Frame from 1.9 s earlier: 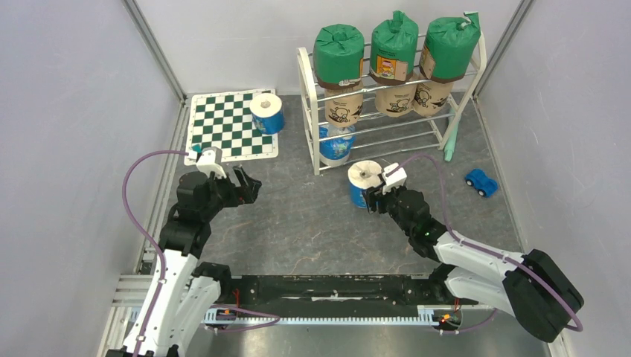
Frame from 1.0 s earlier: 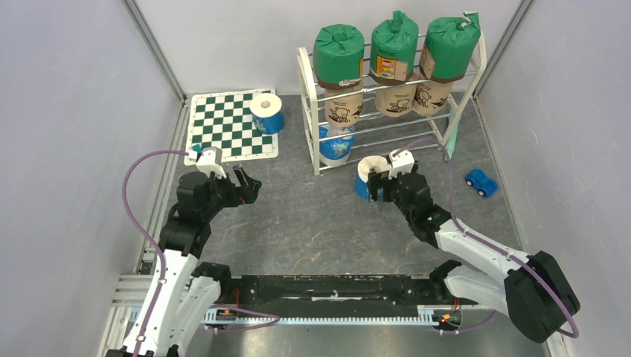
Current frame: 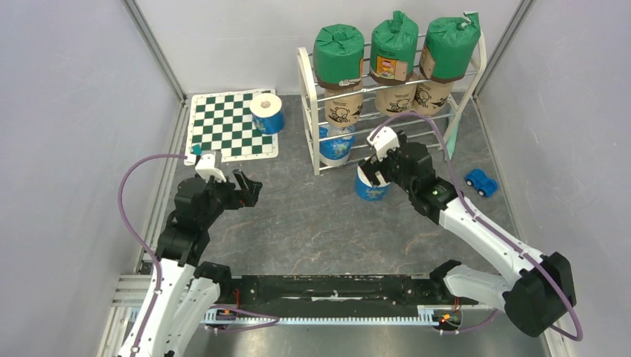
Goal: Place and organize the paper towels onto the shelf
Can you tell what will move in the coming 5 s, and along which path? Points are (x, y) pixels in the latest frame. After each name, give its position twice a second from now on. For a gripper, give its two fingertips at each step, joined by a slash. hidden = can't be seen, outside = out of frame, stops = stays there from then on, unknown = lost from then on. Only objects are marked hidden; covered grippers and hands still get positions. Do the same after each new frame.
blue-wrapped paper roll: (373, 178) (373, 178) (373, 178) (373, 178) (375, 178) (378, 167) (376, 150) (373, 141) (371, 138) stops
robot's right gripper: (367, 167)/(391, 148) (376, 166)/(403, 163) (381, 170)/(403, 170) (380, 168)/(395, 169) (381, 168)/(392, 169) (390, 158)/(401, 159) (387, 142)/(398, 145) (385, 135)/(395, 138) (383, 135)/(393, 138) (381, 133)/(391, 136) (379, 131)/(389, 135)

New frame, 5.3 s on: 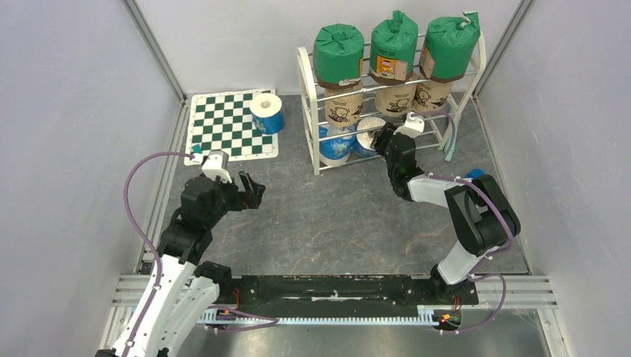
robot's left gripper: (238, 187)/(263, 186) (238, 187)/(263, 186) (238, 187)/(264, 186) (239, 187)/(264, 186) (239, 187)/(264, 187) (239, 187)/(264, 187) (239, 187)/(264, 187) (244, 164)/(270, 160) (243, 112)/(267, 104) stops
robot's right gripper: (378, 131)/(390, 135) (378, 130)/(399, 136) (382, 149)/(402, 150) (376, 155)/(391, 155) (371, 143)/(385, 142) (368, 136)/(382, 135) (368, 140)/(386, 139) (375, 161)/(396, 159) (384, 178)/(406, 173) (385, 185)/(407, 180) (385, 188)/(407, 183)

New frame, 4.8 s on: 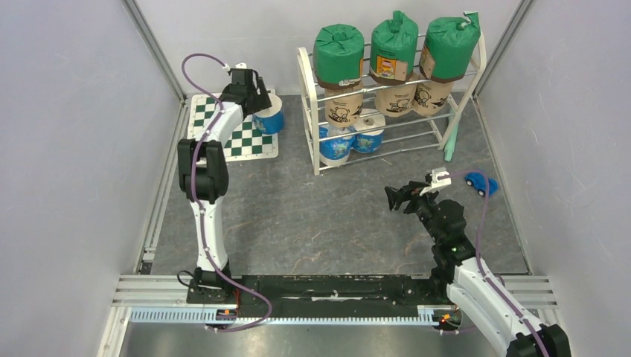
blue-wrapped paper roll: (267, 113) (267, 113) (264, 118) (263, 136) (268, 186) (295, 201) (312, 198) (323, 199) (321, 199) (326, 200) (328, 200)
robot's left gripper: (245, 111)/(266, 103) (250, 111)/(265, 105) (248, 113)/(261, 110) (242, 123)/(257, 126) (251, 171)/(264, 180) (282, 189)/(291, 202) (290, 180)/(298, 194) (303, 179)/(306, 194) (300, 181)/(303, 195) (307, 182)/(309, 195) (309, 181)/(311, 194)
robot's right gripper: (386, 187)/(408, 182) (385, 188)/(407, 183) (386, 187)/(408, 182) (378, 192)/(399, 183) (361, 201)/(375, 185) (342, 211)/(344, 190) (349, 213)/(347, 188) (348, 216)/(341, 196) (355, 222)/(347, 194) (351, 222)/(342, 195) (346, 221)/(337, 198)

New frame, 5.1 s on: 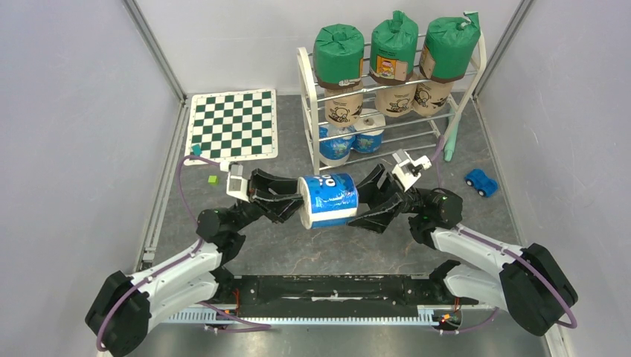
blue-wrapped paper roll: (328, 200) (325, 205) (345, 168) (387, 195) (397, 202) (396, 202) (395, 201) (383, 197) (377, 188) stops
robot's left gripper: (309, 181)/(311, 195) (291, 177)/(301, 205) (248, 163)/(276, 181) (239, 170)/(269, 182) (239, 171)/(268, 183) (242, 171)/(271, 185) stops
robot's right gripper: (346, 220)/(337, 199) (343, 216)/(339, 208) (347, 179)/(352, 173) (385, 204)/(393, 201) (373, 194)/(401, 184) (391, 199)/(420, 192) (384, 218)/(411, 210) (352, 217)/(375, 205) (355, 191)/(381, 178) (384, 170)/(412, 172) (384, 178)/(406, 184)

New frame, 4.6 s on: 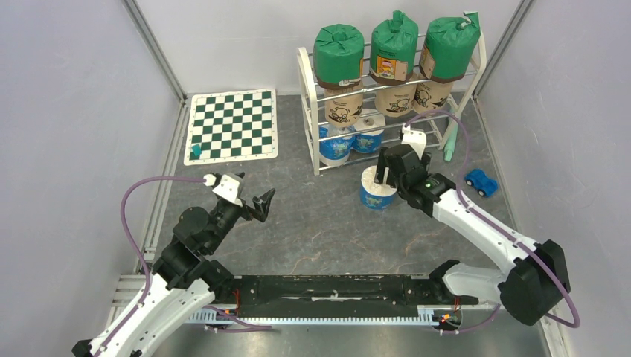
blue-wrapped paper roll: (378, 187) (378, 187) (382, 186) (396, 175) (406, 156) (407, 139) (408, 132) stops
robot's left gripper: (245, 173)/(274, 188) (245, 173)/(274, 188) (228, 171)/(260, 179) (202, 174)/(235, 173) stops
robot's right gripper: (383, 170)/(410, 174) (384, 180)/(405, 185) (389, 179)/(400, 182) (406, 172)/(417, 175) (419, 149)/(429, 154) (419, 135)/(429, 140) (417, 128)/(427, 133) (417, 126)/(427, 131) (418, 125)/(428, 130) (416, 124)/(434, 133) (421, 123)/(443, 133)

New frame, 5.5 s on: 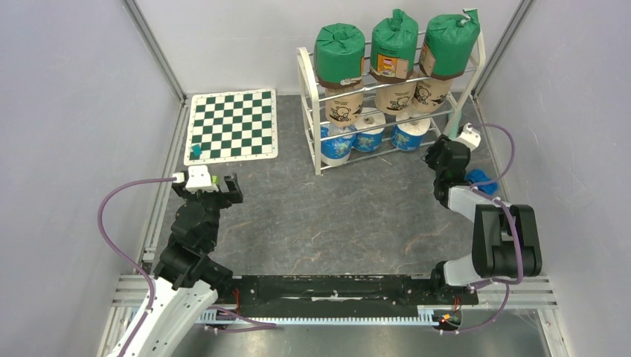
robot's right gripper: (430, 149)/(441, 155) (419, 139)/(430, 145) (420, 135)/(431, 141) (419, 133)/(430, 140) (412, 133)/(423, 140) (414, 136)/(423, 142) (419, 141)/(427, 148) (418, 138)/(426, 145) (416, 125)/(424, 132) (419, 148)/(426, 156) (420, 141)/(431, 151)

